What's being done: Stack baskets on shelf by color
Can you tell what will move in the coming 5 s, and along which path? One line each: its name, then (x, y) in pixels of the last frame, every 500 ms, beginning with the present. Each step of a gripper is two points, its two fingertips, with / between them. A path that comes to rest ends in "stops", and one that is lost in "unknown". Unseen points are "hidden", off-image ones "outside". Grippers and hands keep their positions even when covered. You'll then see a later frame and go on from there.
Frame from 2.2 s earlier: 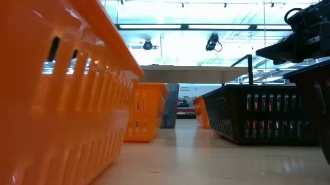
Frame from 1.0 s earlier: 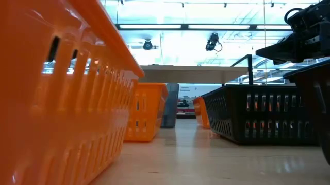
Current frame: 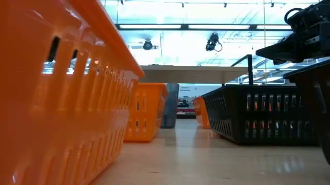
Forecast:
robot's left gripper: (88, 56)/(87, 55) (88, 56)/(87, 55) (88, 56)/(87, 55) (88, 56)/(87, 55) (88, 56)/(87, 55) (88, 56)/(87, 55) (88, 56)/(87, 55) (89, 41)/(88, 39) (88, 21)/(87, 19) outside outside
robot's right gripper: (255, 54)/(255, 54) (255, 54)/(255, 54) (255, 54)/(255, 54) (255, 54)/(255, 54) (255, 54)/(255, 54) (255, 54)/(255, 54) (255, 54)/(255, 54) (255, 54)/(255, 54) (253, 52)/(253, 52) (253, 36)/(252, 36) (254, 13)/(252, 15)

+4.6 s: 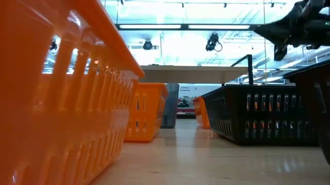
robot's right gripper: (253, 29)/(253, 30) (251, 8)/(249, 12) (249, 17)/(246, 23) (300, 45)/(295, 51) outside/(323, 62) outside outside outside outside outside outside

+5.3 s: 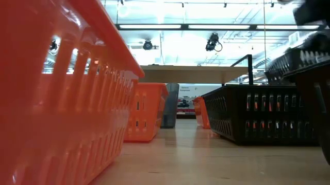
black plastic basket: (304, 71) (267, 21) (225, 7) (206, 17) (202, 23) (204, 39) (205, 53) (202, 57) (202, 58) (200, 58) (199, 58)
robot's right gripper: outside (275, 9)/(274, 9) (234, 15)/(233, 15) (213, 27)/(213, 27) (210, 33)/(209, 33) (214, 51)/(213, 51) (211, 52)/(208, 52) (188, 29)/(188, 31) (180, 24)/(182, 31) (167, 39)/(171, 44) (171, 55)/(177, 57)

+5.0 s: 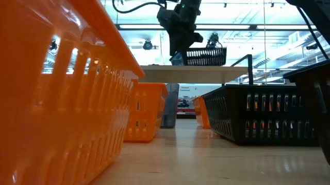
black plastic basket: (199, 58) (198, 59) (197, 60) (202, 54) (203, 50) (203, 52) (204, 52) (217, 51) (223, 54) (221, 56) (218, 55)
robot's right gripper: (171, 55)/(177, 57) (180, 60)/(183, 61) (197, 60)/(197, 60) (204, 49)/(204, 49) (206, 42)/(206, 42) (204, 48)/(204, 48) (205, 46)/(205, 46) (226, 36)/(226, 36) (235, 55)/(234, 55) (227, 54)/(226, 54) (222, 53)/(221, 53)

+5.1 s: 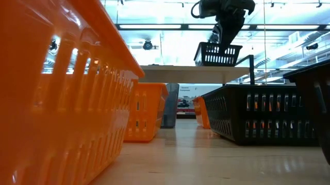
orange plastic basket: (233, 113) (233, 113) (233, 113) (233, 113) (233, 113) (233, 113) (233, 113) (233, 113) (233, 113) (235, 107) (241, 108)
robot's right gripper: (222, 53)/(221, 53) (222, 50)/(220, 52) (201, 10)/(203, 21) (199, 53)/(204, 59) (200, 84)/(203, 85) (193, 83)/(197, 85) (199, 93)/(205, 94) (187, 94)/(194, 95) (190, 97)/(197, 98) (188, 101)/(195, 101) (191, 107)/(197, 107)

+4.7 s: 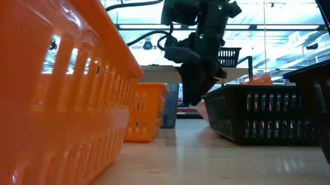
orange plastic basket: (237, 103) (244, 111) (248, 112) (249, 113) (249, 113) (249, 113) (253, 106) (246, 113) stops
robot's right gripper: (187, 105)/(194, 106) (195, 104)/(201, 106) (225, 92)/(228, 93) (225, 93)/(228, 93) (219, 92)/(222, 92) (214, 93)/(219, 93) (221, 107)/(227, 104) (213, 96)/(221, 96) (209, 101)/(218, 101) (212, 110)/(220, 110) (215, 110)/(220, 110)

